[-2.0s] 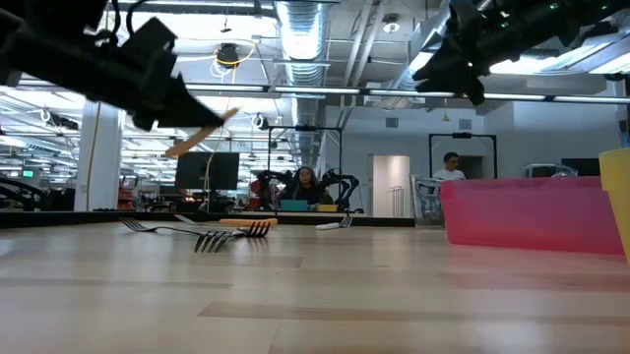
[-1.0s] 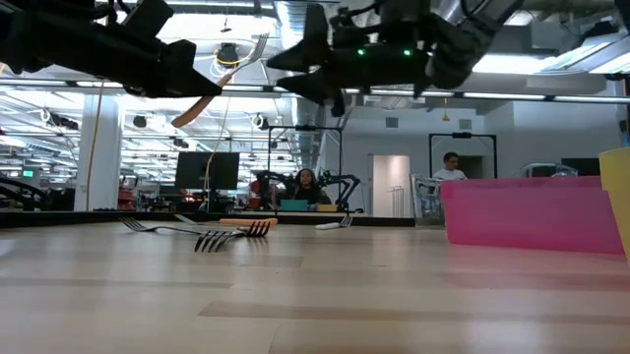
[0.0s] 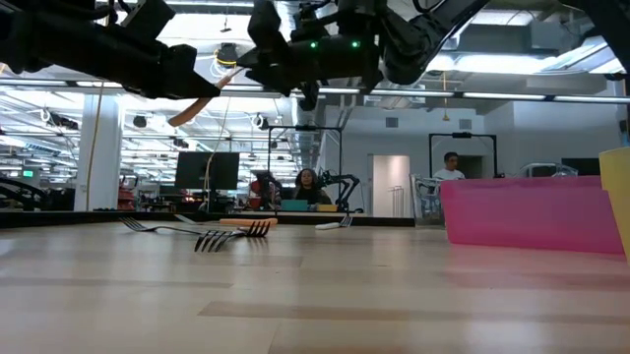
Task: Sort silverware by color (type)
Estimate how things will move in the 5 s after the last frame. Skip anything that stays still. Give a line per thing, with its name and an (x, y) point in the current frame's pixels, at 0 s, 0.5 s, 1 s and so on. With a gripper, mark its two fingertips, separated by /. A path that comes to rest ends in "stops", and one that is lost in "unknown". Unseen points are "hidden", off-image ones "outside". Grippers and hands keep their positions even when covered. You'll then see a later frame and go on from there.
orange-handled fork: (219, 86) (225, 95) (232, 105) (313, 91) (438, 96) (505, 118) (553, 146) (562, 167) (546, 184) hidden hidden
robot's left gripper: (215, 93)/(218, 93) (217, 97)/(220, 98) (215, 95)/(226, 96) (209, 97)/(223, 99) (208, 113)/(221, 113) (205, 120)/(218, 122) (203, 125)/(216, 127) stops
robot's right gripper: (243, 62)/(253, 74) (243, 65)/(243, 66) (247, 70)/(247, 71) (302, 47)/(303, 47) (413, 60)/(413, 60) (459, 99)/(459, 100) (512, 136)/(512, 137) (520, 166)/(520, 167) (518, 197)/(518, 198) (513, 206)/(513, 208) (503, 207)/(503, 209)

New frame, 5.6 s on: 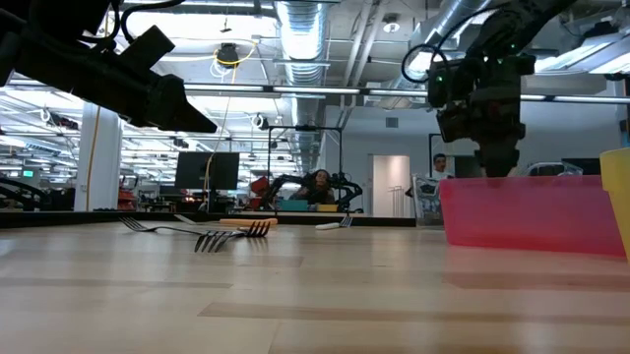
slim metal fork: (171, 229) (171, 229) (171, 229) (171, 229) (171, 229) (171, 229) (171, 229) (174, 224) (198, 167) (219, 118) (226, 102)
robot's left gripper: (202, 127)/(214, 130) (212, 119)/(223, 119) (230, 122)/(234, 122) (221, 157)/(215, 162) (195, 193)/(184, 202) (189, 207)/(176, 215) (172, 236)/(163, 242) (183, 232)/(183, 232) (210, 188)/(210, 188) (238, 94)/(238, 94) (245, 84)/(245, 84)
robot's right gripper: (490, 185)/(491, 193) (448, 124)/(450, 134) (408, 24)/(403, 38) outside outside outside outside outside (426, 26)/(418, 37) (345, 37)/(347, 47) (286, 45)/(295, 58)

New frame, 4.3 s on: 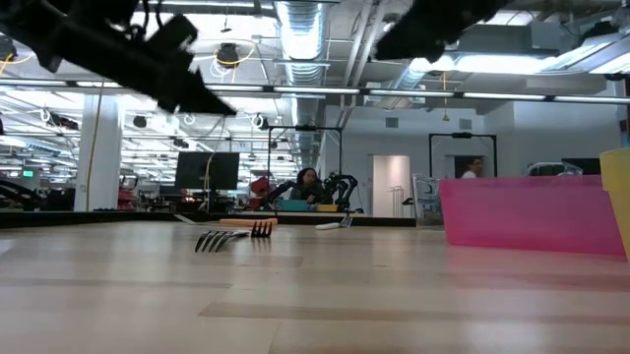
slim metal fork: (217, 125) (223, 109) (230, 93) (236, 77) (251, 76) (267, 78) (267, 78) (269, 80) (275, 89) (324, 73) (431, 20)
robot's left gripper: (234, 119)/(234, 119) (244, 81)/(244, 81) (243, 81)/(243, 81) (247, 70)/(247, 70) (262, 61)/(262, 62) (281, 65)/(281, 65) (280, 63)/(280, 63) (281, 63)/(281, 63) (271, 65)/(281, 67) (247, 41)/(260, 46) (214, 18)/(227, 20)
robot's right gripper: (382, 51)/(381, 59) (305, 47)/(312, 58) (272, 33)/(285, 55) (272, 32)/(287, 54) (273, 31)/(287, 53) (273, 37)/(287, 57) (280, 52)/(284, 57) (281, 55)/(281, 55) (283, 63)/(283, 64) (313, 57)/(313, 57) (399, 8)/(399, 9)

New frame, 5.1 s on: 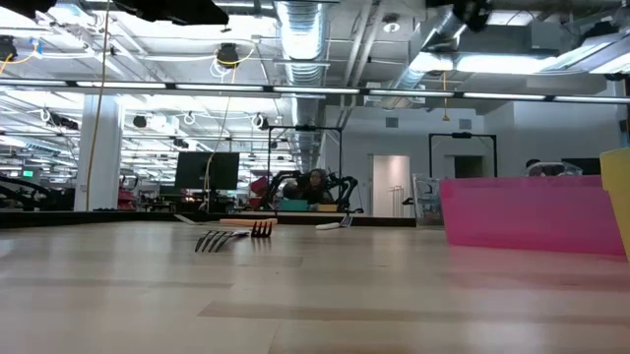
robot's left gripper: (213, 18)/(226, 20) (218, 15)/(230, 16) (218, 20)/(230, 23) (219, 4)/outside (204, 14)/(207, 2) (203, 17)/(206, 6) (203, 20)/(206, 10) (203, 20)/(206, 10) (202, 20)/(206, 10) (203, 20)/(206, 10) (203, 10)/outside
robot's right gripper: (421, 1)/(421, 2) outside outside outside outside outside outside outside outside outside outside

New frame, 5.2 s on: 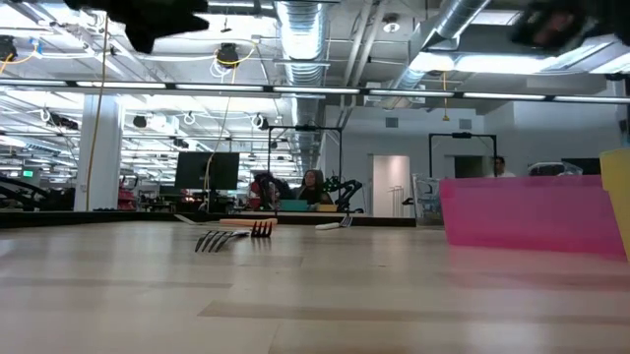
large metal fork: (222, 237) (222, 237) (222, 237) (222, 237) (222, 237) (222, 237) (222, 237) (222, 237) (217, 237) (202, 236) (189, 234)
robot's left gripper: (207, 24)/(206, 7) (216, 68)/(217, 54) (216, 90)/(220, 77) (212, 106)/(218, 95) (208, 133)/(214, 126) (232, 161)/(228, 155) (251, 147)/(227, 148) (259, 197)/(226, 202) (242, 231)/(206, 235) (196, 248)/(167, 244) (191, 252)/(166, 252)
robot's right gripper: outside outside/(450, 2) (398, 10)/(390, 19) (391, 24)/(384, 38) (383, 6)/(378, 22) (391, 16)/(387, 33) (392, 18)/(389, 35) (393, 21)/(390, 39) (401, 37)/(397, 53) (402, 34)/(398, 51) (407, 24)/(400, 44)

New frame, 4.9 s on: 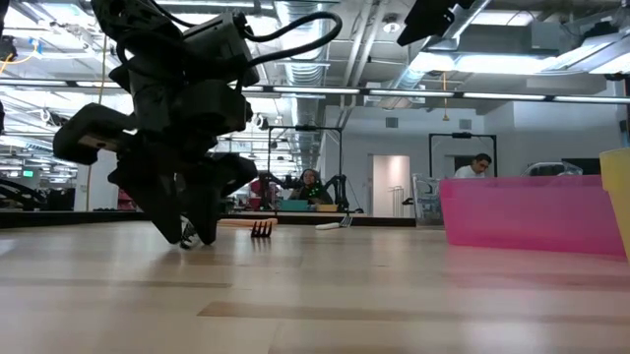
large metal fork: (191, 235) (180, 232) (194, 174) (223, 58) (225, 7) (227, 3) (231, 2) (238, 2) (245, 3) stops
robot's left gripper: (193, 252)/(163, 251) (184, 254)/(183, 254) (239, 186)/(239, 186) outside outside outside outside outside outside outside outside
robot's right gripper: (405, 26)/(399, 45) (407, 23)/(400, 43) (408, 20)/(401, 41) outside/(388, 1) outside outside outside outside outside outside outside

